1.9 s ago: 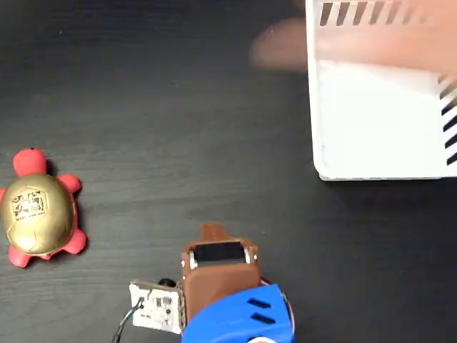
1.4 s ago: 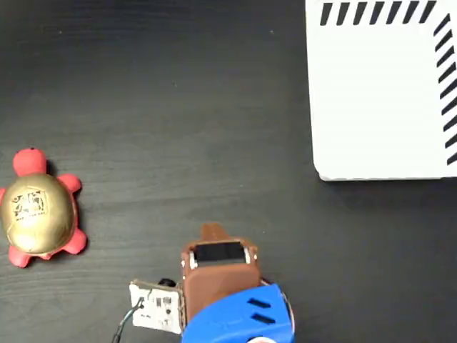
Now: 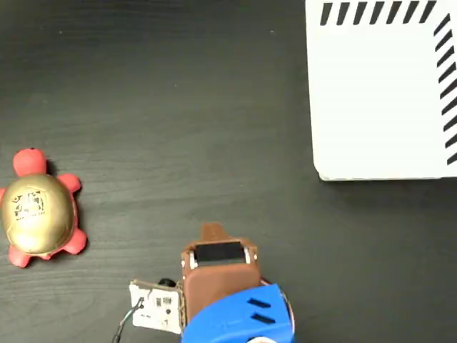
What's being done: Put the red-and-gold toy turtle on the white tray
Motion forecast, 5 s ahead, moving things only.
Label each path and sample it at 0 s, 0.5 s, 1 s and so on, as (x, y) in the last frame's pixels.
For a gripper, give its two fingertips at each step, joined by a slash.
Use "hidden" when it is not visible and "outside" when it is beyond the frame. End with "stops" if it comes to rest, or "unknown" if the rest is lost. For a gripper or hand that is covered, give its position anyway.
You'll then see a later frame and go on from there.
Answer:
red-and-gold toy turtle: (39, 211) (39, 211) (39, 211) (39, 211) (39, 211) (39, 211) (39, 211) (39, 211) (38, 208) (36, 201) (32, 186)
brown robot gripper: (211, 224)/(213, 232) (211, 224)/(212, 232) (201, 226)/(203, 233) (143, 214)/(147, 222) (71, 162)/(84, 190) (48, 152)/(65, 193) (43, 158)/(61, 211) (38, 165)/(57, 229) (38, 173)/(54, 232) (36, 173)/(50, 228) (30, 157)/(45, 215)

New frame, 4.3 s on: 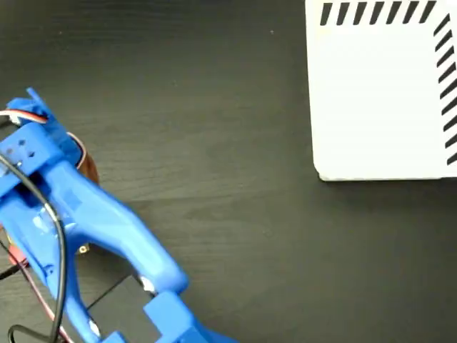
red-and-gold toy turtle: (37, 207) (33, 191) (29, 175) (47, 154) (155, 110) (262, 66) (361, 49) (400, 61) (390, 61) (383, 61) (377, 63)
brown robot gripper: (38, 179)/(51, 233) (32, 163)/(47, 219) (26, 146)/(42, 205) (44, 125)/(59, 186) (155, 81)/(161, 142) (265, 37)/(263, 99) (367, 19)/(355, 81) (408, 30)/(390, 91) (397, 29)/(381, 92) (394, 23)/(376, 94) (396, 10)/(374, 87)

